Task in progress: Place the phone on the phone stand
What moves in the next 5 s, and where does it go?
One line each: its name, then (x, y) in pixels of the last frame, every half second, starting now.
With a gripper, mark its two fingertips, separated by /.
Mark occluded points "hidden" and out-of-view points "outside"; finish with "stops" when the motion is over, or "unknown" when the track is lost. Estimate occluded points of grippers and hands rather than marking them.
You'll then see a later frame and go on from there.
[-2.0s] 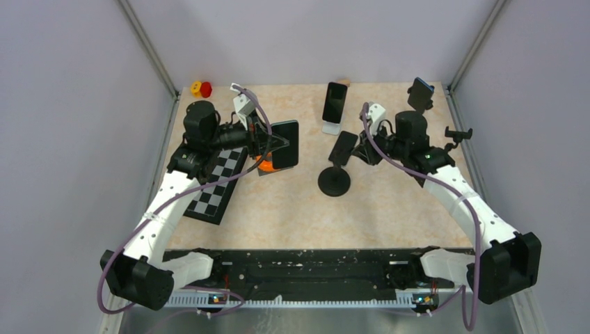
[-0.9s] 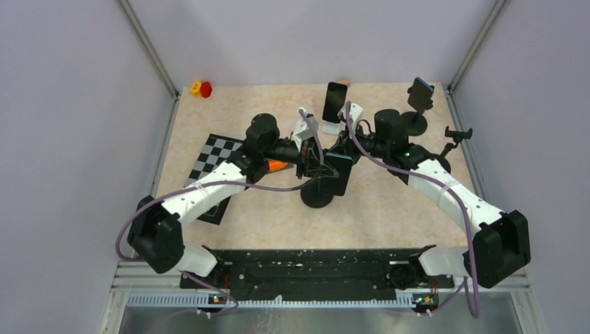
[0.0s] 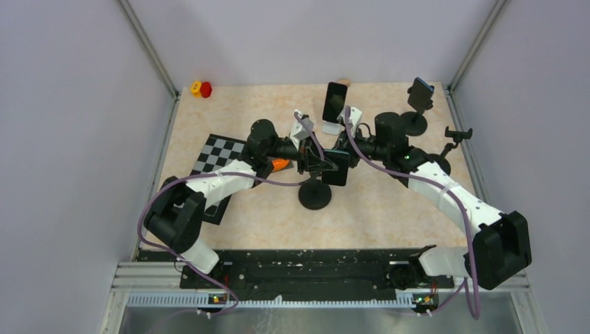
black phone with teal edge: (336, 169) (330, 168) (324, 169) (317, 164) (312, 160) (307, 155) (309, 161) (308, 162) (295, 156) stops
black round-base phone stand: (317, 185) (314, 184) (312, 183) (310, 180) (309, 177) stops
orange ring toy with green block: (278, 160) (275, 156) (271, 151) (270, 149) (269, 149) (268, 151) (269, 151) (269, 156) (269, 160) stops
left gripper: (338, 167)/(335, 170) (334, 168)/(330, 170) (329, 168)/(325, 171) (322, 163)/(319, 166) (317, 159)/(314, 162) (311, 154)/(308, 156) (314, 160)/(310, 163) (312, 161)/(308, 164) (299, 155)/(295, 157) stops
right gripper: (329, 156)/(330, 149) (331, 158)/(332, 152) (331, 160)/(332, 153) (328, 158)/(328, 153) (329, 157)/(330, 152) (340, 154)/(341, 148) (339, 157)/(343, 149) (328, 164)/(334, 155) (317, 166)/(326, 150) (312, 163)/(319, 151) (313, 159)/(317, 153)

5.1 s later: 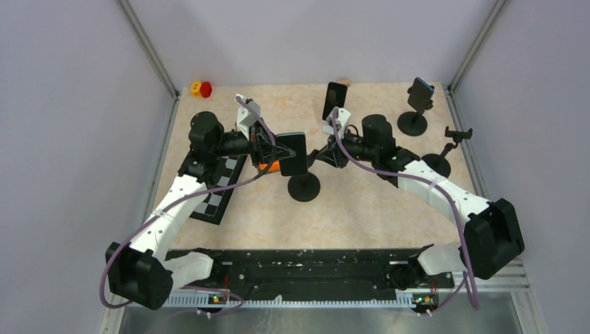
black phone with teal edge: (292, 154) (305, 154) (318, 161) (321, 164) (315, 163) (310, 161) (310, 159) (309, 156) (309, 155) (309, 154) (302, 152)
orange ring toy with green block: (269, 161) (271, 160) (272, 160) (271, 160) (270, 156) (268, 153) stops
left gripper: (296, 152)/(292, 155) (308, 153)/(305, 156) (322, 161)/(318, 163) (324, 163)/(320, 166) (319, 163)/(315, 165) (314, 161)/(311, 164) (314, 158)/(311, 161) (313, 155)/(310, 158) (314, 154)/(310, 157) (314, 153)/(310, 155) (306, 151)/(303, 154)
right gripper: (313, 158)/(316, 153) (315, 157)/(317, 152) (318, 156)/(320, 151) (319, 156)/(321, 151) (321, 157)/(322, 152) (322, 157)/(323, 152) (321, 155)/(322, 151) (320, 153)/(321, 149) (320, 152)/(321, 148) (322, 151)/(324, 146) (341, 150)/(345, 142)

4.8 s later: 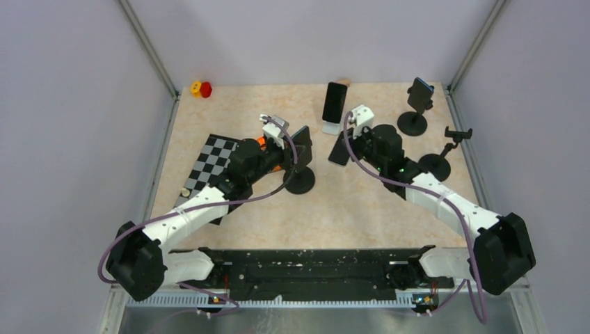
black phone with teal edge: (301, 149) (302, 157) (303, 167) (289, 153) (281, 145) (281, 145) (280, 145) (296, 150) (315, 156) stops
left gripper: (306, 147)/(302, 149) (307, 156)/(303, 159) (307, 166)/(303, 169) (293, 152)/(289, 155) (285, 144)/(281, 147) (284, 144)/(281, 147) (284, 144)/(280, 147) (300, 149)/(296, 152) (319, 155)/(315, 158) stops
right gripper: (345, 147)/(348, 139) (337, 154)/(341, 145) (329, 160)/(335, 149) (314, 154)/(322, 139) (301, 152)/(311, 136) (299, 149)/(307, 136) (298, 146)/(301, 140) (307, 146)/(309, 141) (317, 146)/(319, 140) stops

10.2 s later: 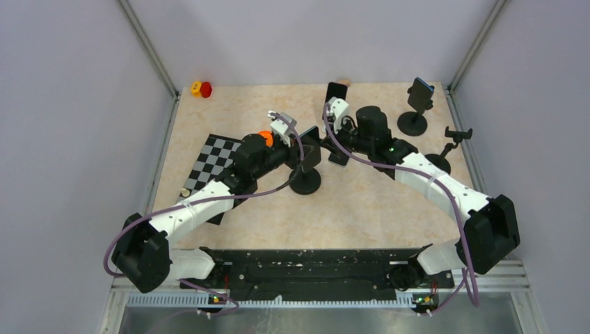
black phone with teal edge: (311, 149) (313, 151) (314, 152) (314, 153) (304, 143) (283, 142) (280, 166) (267, 166) (257, 172) stops
black round-base phone stand: (306, 171) (307, 171) (309, 171) (310, 172) (304, 167) (289, 159) (274, 172) (274, 177) (276, 176) (278, 175) (283, 172)
left gripper: (315, 148)/(312, 150) (317, 150)/(314, 152) (318, 151)/(315, 154) (319, 152)/(315, 155) (308, 143)/(304, 145) (286, 141)/(282, 143) (283, 164)/(279, 166) (270, 166)/(266, 168) (261, 173)/(256, 174) stops
right gripper: (319, 144)/(321, 139) (323, 148)/(325, 143) (324, 150)/(326, 145) (325, 152)/(326, 148) (329, 155)/(331, 150) (335, 160)/(337, 155) (333, 164)/(336, 157) (310, 159)/(313, 145) (294, 171)/(291, 153) (290, 171)/(286, 154) (293, 163)/(289, 151)

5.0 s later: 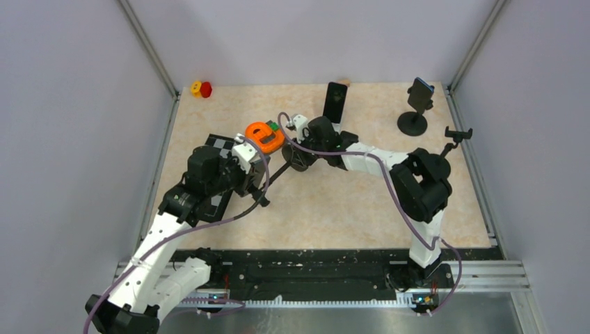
black phone with teal edge: (257, 173) (266, 161) (282, 142) (284, 139) (284, 138) (285, 137) (290, 137) (306, 151) (317, 162) (321, 163) (322, 164)
black round-base phone stand: (283, 172) (298, 171) (298, 179) (296, 175) (298, 172) stops
left gripper: (261, 173)/(256, 175) (269, 160)/(264, 162) (286, 141)/(283, 144) (288, 137)/(285, 141) (289, 136)/(285, 139) (289, 136)/(286, 139) (294, 135)/(290, 139) (309, 151)/(306, 154) (321, 162)/(317, 164) (326, 162)/(321, 165) (326, 172)/(320, 165)
right gripper: (293, 162)/(289, 150) (307, 167)/(311, 158) (303, 177)/(308, 170) (300, 177)/(305, 171) (301, 177)/(305, 169) (309, 178)/(313, 166) (328, 168)/(336, 155) (331, 161)/(337, 140) (329, 157)/(332, 135) (327, 153)/(327, 140) (325, 153)/(327, 144)

